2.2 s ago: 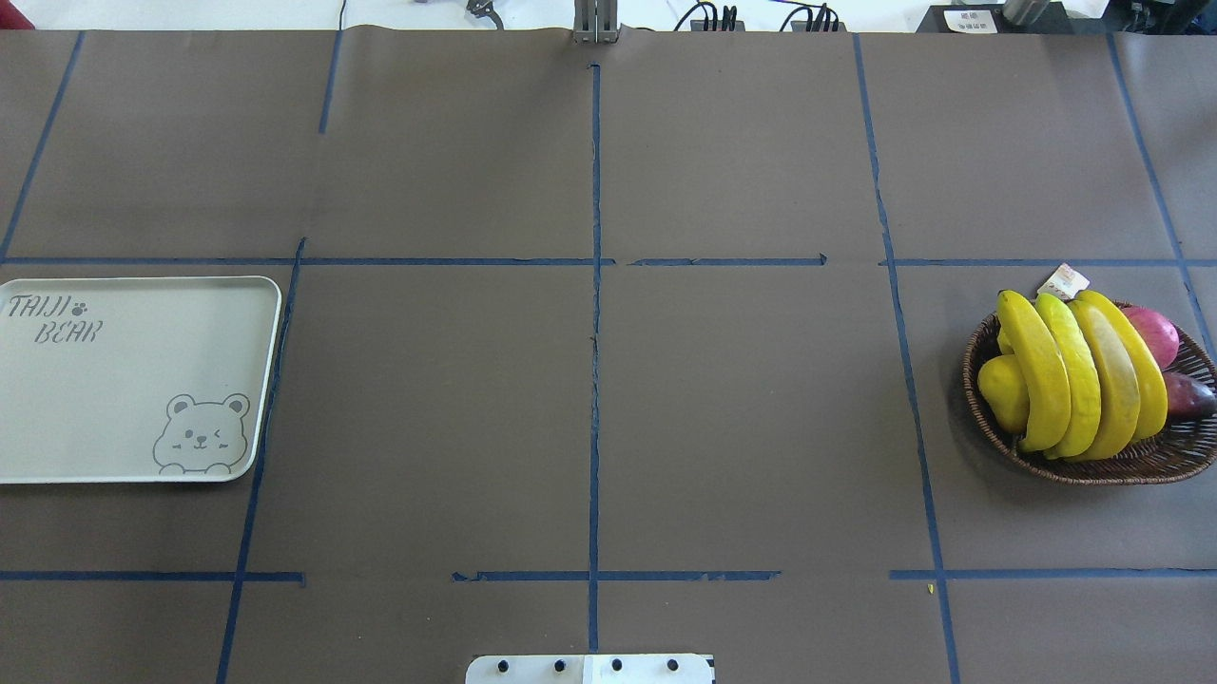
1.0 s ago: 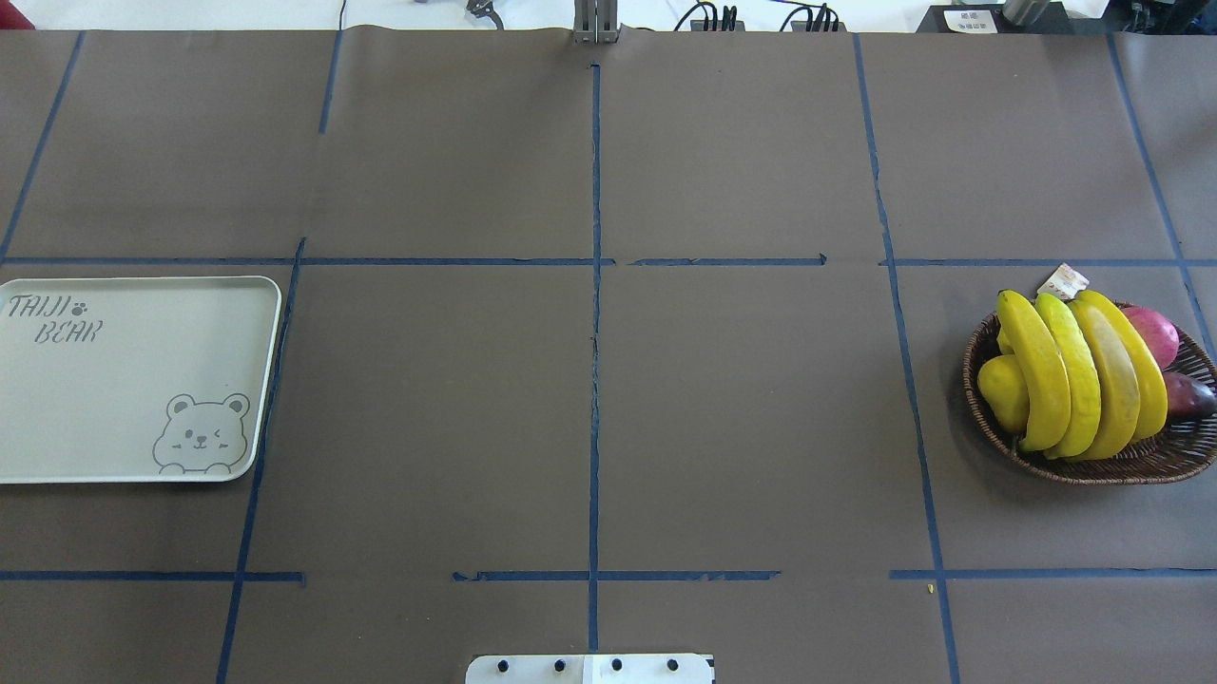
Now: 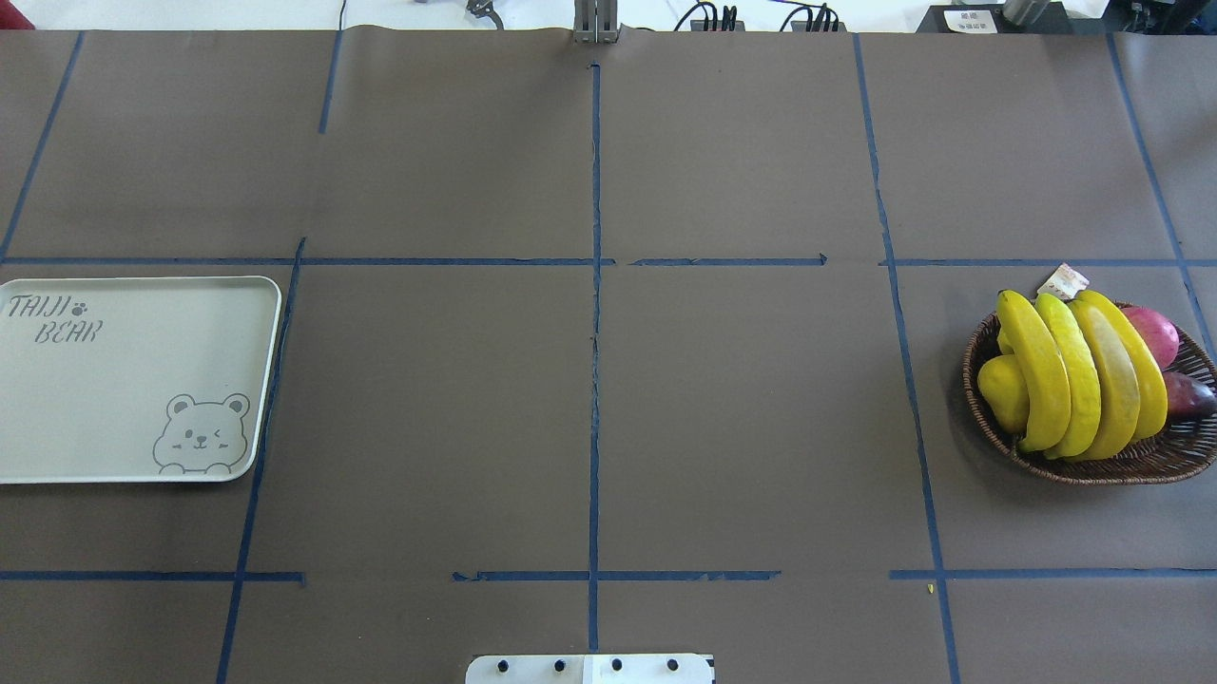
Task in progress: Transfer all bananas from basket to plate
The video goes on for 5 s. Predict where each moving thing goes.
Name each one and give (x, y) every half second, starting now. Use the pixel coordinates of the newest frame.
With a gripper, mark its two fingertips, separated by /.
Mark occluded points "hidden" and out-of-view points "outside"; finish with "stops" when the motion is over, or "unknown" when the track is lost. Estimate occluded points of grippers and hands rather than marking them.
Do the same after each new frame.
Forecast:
yellow banana: (1040, 369) (1040, 369) (1040, 369) (1040, 369) (1040, 369) (1040, 369) (1040, 369) (1040, 369) (1040, 369) (1037, 369) (1009, 352)
robot's right gripper: outside outside outside (1141, 234)/outside (1021, 285)/(1105, 270) (979, 339)/(1064, 326) (1010, 365)/(1097, 352) (1007, 381)/(1084, 368) (1010, 386)/(1081, 374) (1017, 387)/(1073, 378) (1027, 384)/(1059, 379)

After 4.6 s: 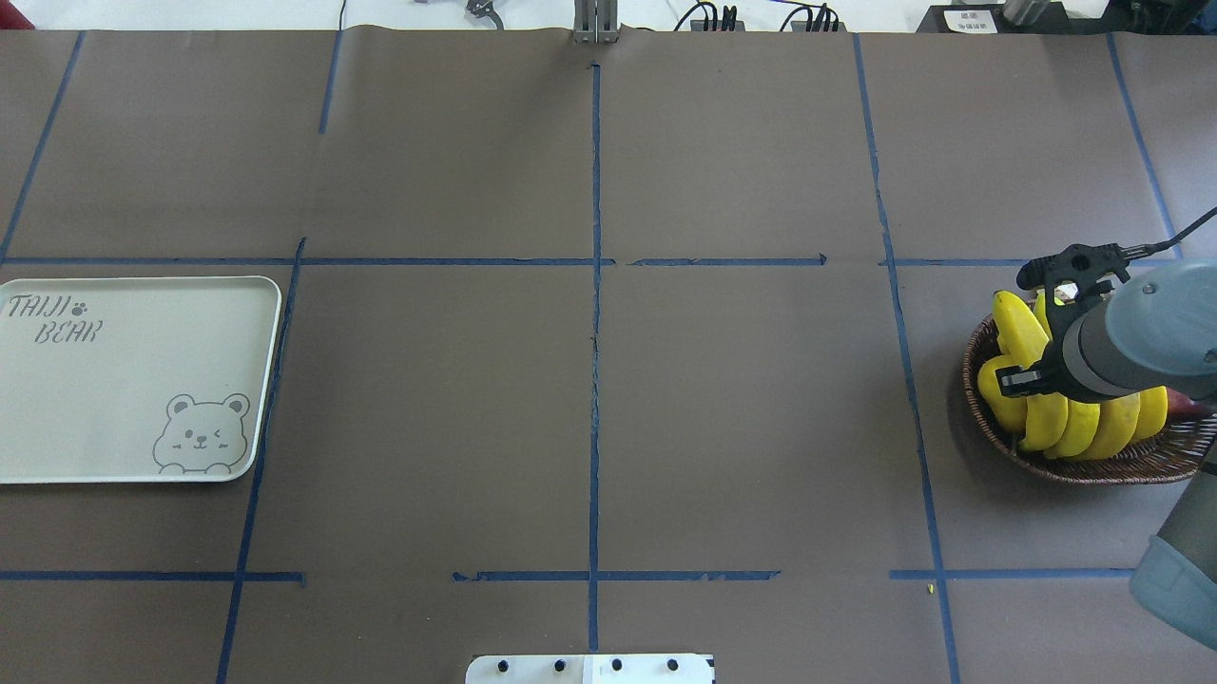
yellow banana: (1036, 369) (1002, 348) (968, 328) (910, 312) (762, 314) (645, 340) (583, 365) (570, 365) (569, 365) (569, 366) (558, 363)
robot's left gripper: outside outside outside outside outside/(31, 158) (226, 182)/(279, 151) (416, 218)/(475, 187) (506, 271)/(570, 244) (535, 314)/(600, 291) (549, 324)/(598, 307) (561, 322)/(585, 314)
robot's right gripper: (1021, 387)/(1067, 378) (1027, 384)/(1059, 378) (1023, 368)/(1057, 362) (890, 322)/(924, 323) (732, 317)/(764, 325) (632, 357)/(660, 363) (569, 385)/(598, 388) (556, 383)/(586, 387) (556, 382)/(586, 386) (556, 381)/(586, 385) (546, 377)/(601, 385)

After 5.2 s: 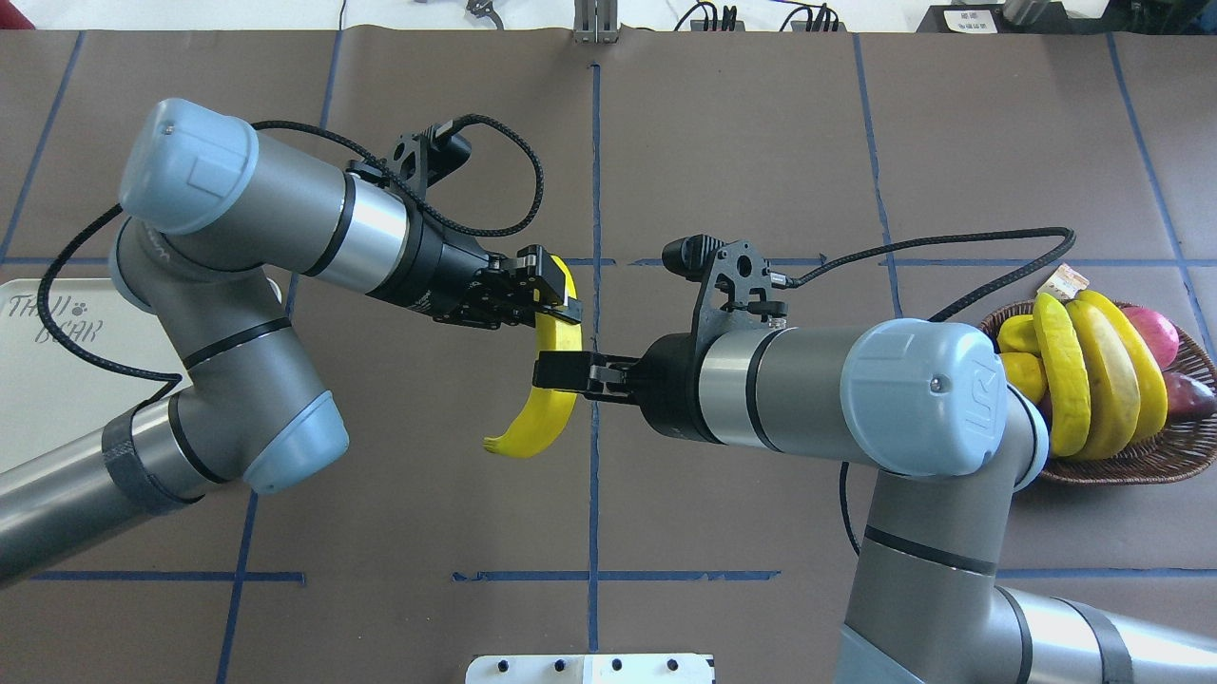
yellow banana: (553, 361) (444, 318) (208, 300) (36, 339) (23, 354) (45, 362) stops
robot's left gripper: (554, 321)/(577, 313) (453, 281)/(474, 271) (204, 264)/(225, 258) (32, 302)/(56, 300) (11, 318)/(35, 316) outside/(52, 311) outside/(55, 300) (5, 281)/(72, 270) (13, 272)/(80, 261) stops
robot's right gripper: (540, 374)/(614, 386) (562, 354)/(641, 371) (648, 308)/(727, 327) (702, 297)/(784, 307) (706, 297)/(788, 306) (741, 296)/(824, 304) (886, 337)/(970, 332) (998, 376)/(1084, 364) (1026, 389)/(1106, 380) (1034, 394)/(1101, 386) (1036, 395)/(1098, 388)

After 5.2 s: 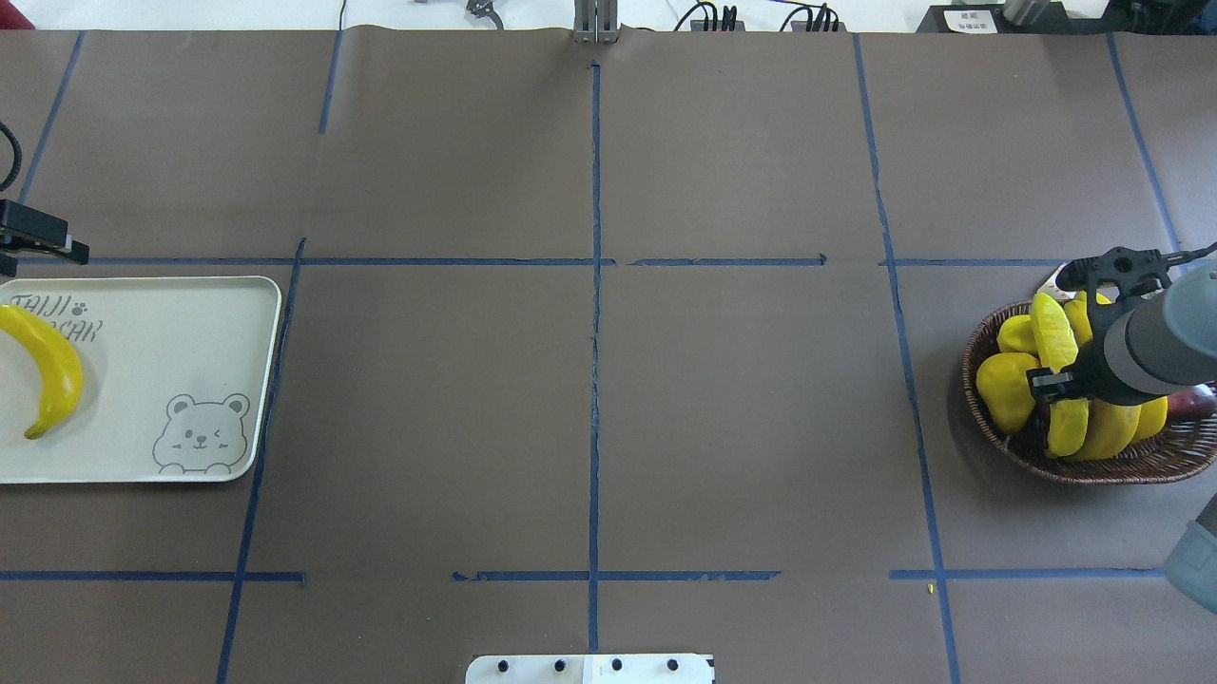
greenish-yellow banana: (1061, 374) (1062, 358) (978, 315) (826, 299) (672, 316) (611, 335) (598, 341) (594, 345) (588, 335) (488, 291) (312, 287)
robot's left gripper: (16, 269)/(83, 257) (16, 268)/(83, 257) (22, 265)/(89, 254) (167, 245)/(228, 223) (369, 260)/(421, 222) (510, 295)/(568, 254) (576, 332)/(633, 296) (595, 323)/(628, 303) (593, 308)/(616, 294) (503, 265)/(522, 251) (310, 252)/(332, 241)
robot's right gripper: (1040, 395)/(1091, 389) (1050, 383)/(1082, 380) (995, 330)/(1026, 329) (777, 301)/(806, 303) (655, 333)/(684, 337) (593, 354)/(623, 357) (581, 360)/(611, 362) (579, 365)/(609, 367) (566, 361)/(631, 367) (611, 372)/(691, 379) (706, 348)/(782, 360)

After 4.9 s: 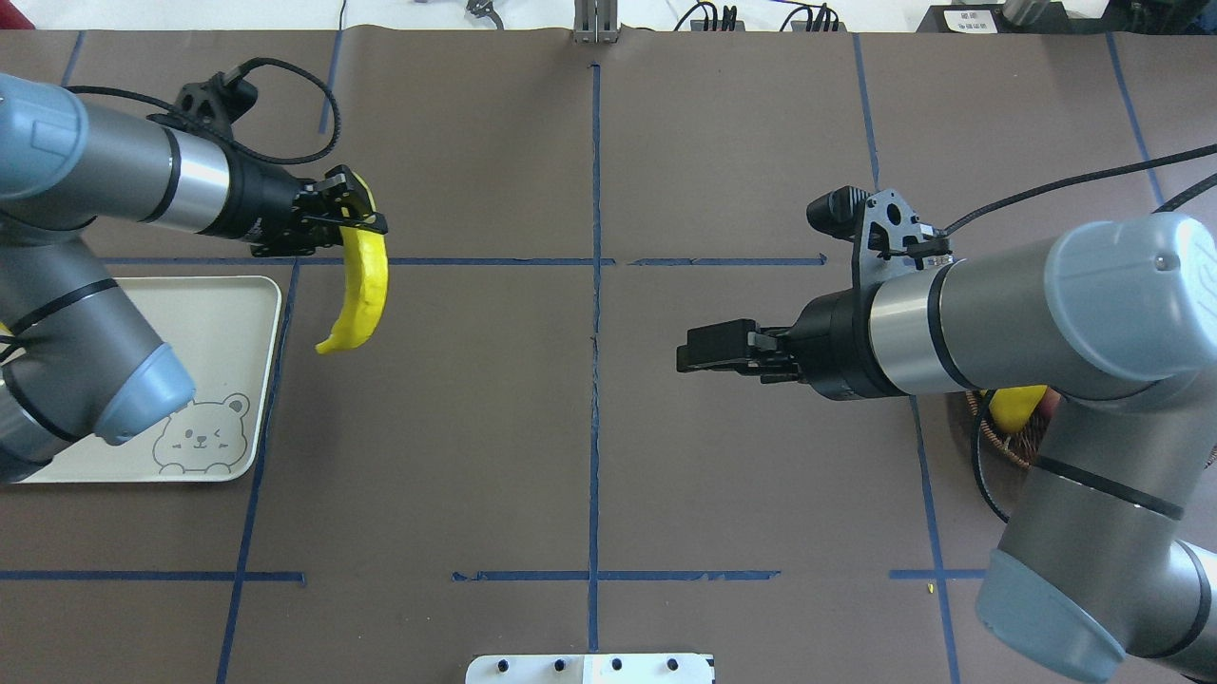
greenish-yellow banana: (361, 268) (173, 343) (97, 380) stops
robot's left gripper: (361, 241)/(382, 228) (165, 317)/(190, 308) (93, 351)/(120, 342) (72, 347)/(104, 341) (65, 334)/(144, 323) (139, 284)/(219, 267) (227, 286)/(305, 263) (244, 293)/(321, 268) stops
robot's right gripper: (682, 359)/(758, 370) (767, 317)/(840, 334) (782, 312)/(855, 330) (787, 311)/(860, 330) (857, 304)/(930, 323) (996, 345)/(1072, 346) (1052, 385)/(1130, 384) (1079, 399)/(1158, 400) (1080, 400)/(1158, 401) (1080, 399)/(1140, 400) (1099, 380)/(1132, 381)

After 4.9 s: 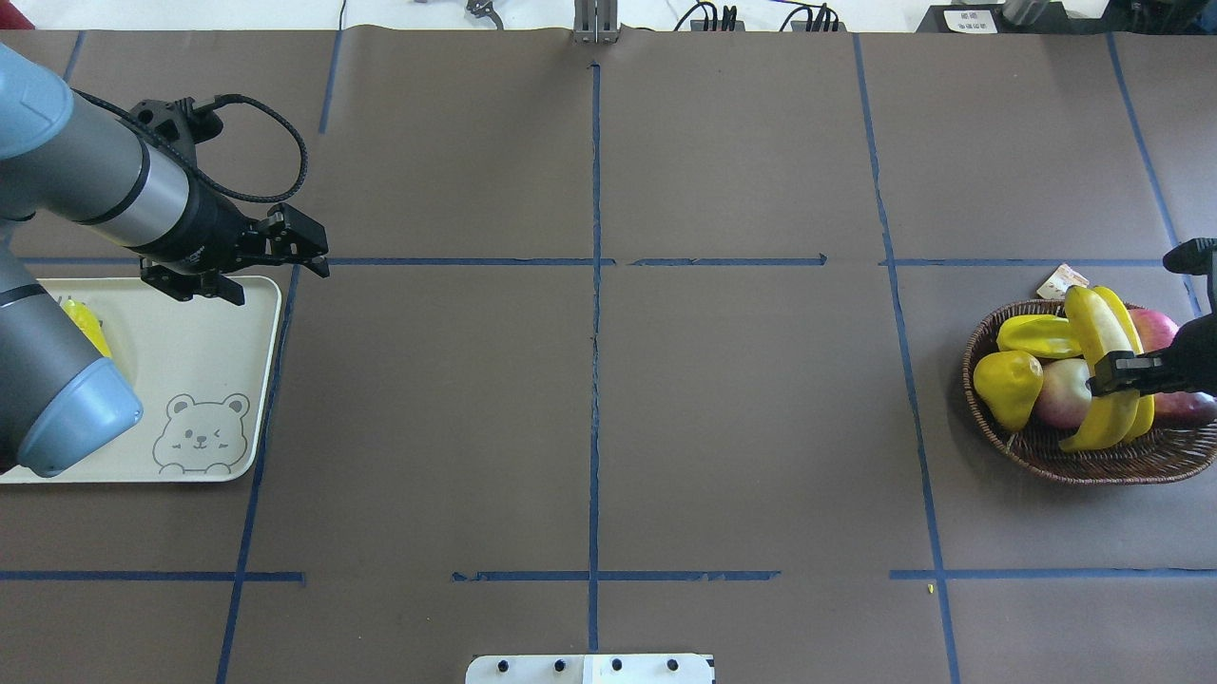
large golden banana: (1107, 369) (1075, 338) (864, 304) (755, 335) (647, 366) (597, 380) (595, 379) (580, 370) (432, 343) (281, 342) (194, 362)
robot's left gripper: (245, 295)/(322, 270) (255, 293)/(332, 267) (354, 275)/(424, 241) (453, 296)/(511, 255) (536, 308)/(598, 268) (572, 337)/(633, 301) (598, 337)/(622, 324) (587, 326)/(610, 313) (474, 280)/(497, 267) (283, 304)/(309, 297) (163, 337)/(191, 333)
robot's right gripper: (1094, 387)/(1128, 388) (1083, 354)/(1115, 355) (847, 319)/(876, 324) (656, 366)/(688, 370) (589, 399)/(623, 401) (579, 403)/(613, 405) (578, 402)/(613, 404) (567, 396)/(641, 402) (630, 395)/(711, 404) (728, 348)/(812, 364) (801, 326)/(888, 334)

